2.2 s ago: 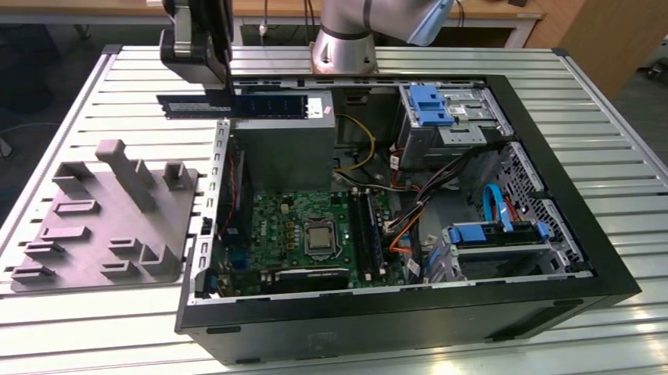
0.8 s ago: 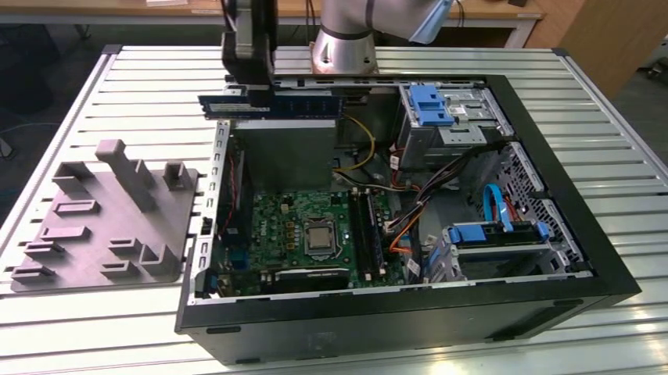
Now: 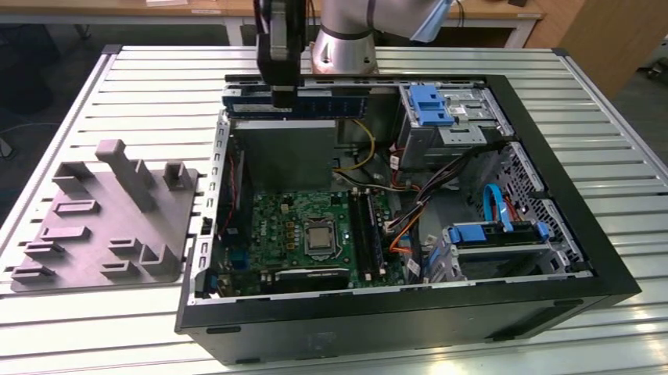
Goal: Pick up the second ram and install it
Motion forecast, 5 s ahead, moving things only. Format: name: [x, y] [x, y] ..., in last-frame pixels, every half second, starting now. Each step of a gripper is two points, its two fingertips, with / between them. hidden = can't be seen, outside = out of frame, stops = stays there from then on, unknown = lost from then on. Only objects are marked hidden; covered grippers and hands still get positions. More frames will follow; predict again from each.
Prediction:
blue RAM stick: [295, 107] [309, 107] [324, 107] [333, 107] [337, 107] [337, 113] [336, 119] [336, 124] [335, 130] [335, 136] [334, 142]
gripper: [287, 106]/[287, 107] [300, 106]/[300, 107] [315, 106]/[315, 107] [327, 106]/[327, 107] [329, 106]/[329, 107] [329, 108]/[329, 110] [328, 116]/[328, 117] [328, 122]/[328, 124] [328, 129]/[328, 131] [328, 135]/[328, 137] [328, 141]/[328, 143]

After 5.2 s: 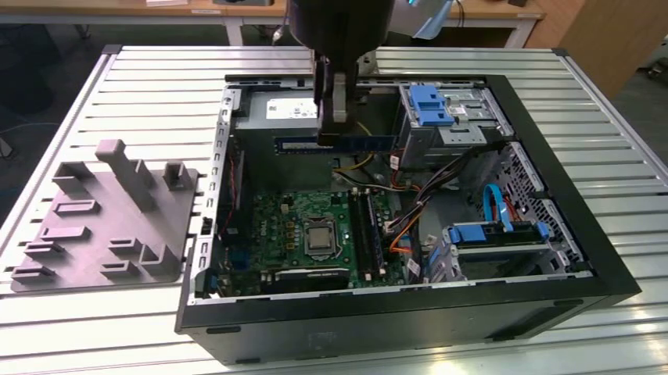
blue RAM stick: [334, 145] [334, 149] [334, 153] [334, 156] [334, 157] [333, 159] stops
gripper: [328, 143]/[328, 145] [327, 148]/[328, 150] [327, 152]/[327, 154] [327, 154]/[327, 156] [327, 156]/[327, 158] [327, 158]/[327, 160] stops

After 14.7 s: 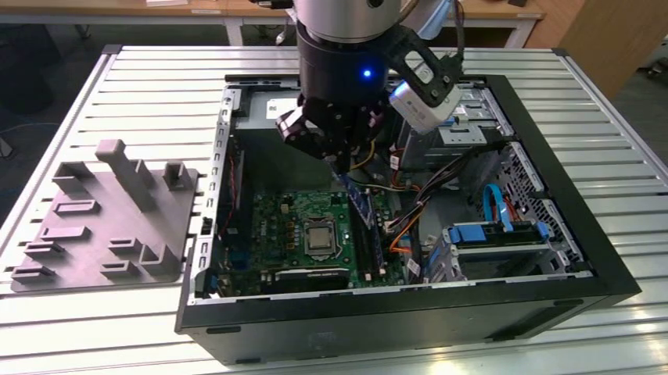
blue RAM stick: [345, 181] [345, 182] [345, 182] [344, 183] [344, 183] [344, 183] [353, 183] [366, 183] [375, 183] [383, 183] [390, 183]
gripper: [341, 169]/[340, 170] [342, 170]/[340, 170] [343, 170]/[341, 171] [343, 171]/[341, 171] [343, 171]/[342, 171] [343, 171]/[342, 171] [350, 171]/[348, 171] [363, 171]/[361, 171] [373, 171]/[372, 171] [382, 170]/[381, 171] [388, 170]/[387, 171]

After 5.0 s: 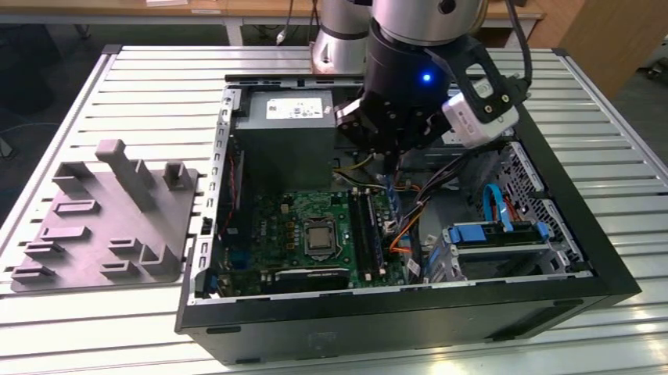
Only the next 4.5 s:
blue RAM stick: [390, 183] [392, 183] [390, 187] [385, 193] [382, 197] [379, 201] [375, 205] [373, 209] [370, 213] [368, 217]
gripper: [388, 170]/[387, 171] [390, 171]/[388, 171] [387, 174]/[385, 175] [383, 179]/[381, 179] [379, 183]/[378, 184] [376, 188]/[375, 188] [373, 192]/[372, 192] [368, 196]/[367, 196] [366, 200]/[364, 200] [365, 204]/[363, 204]

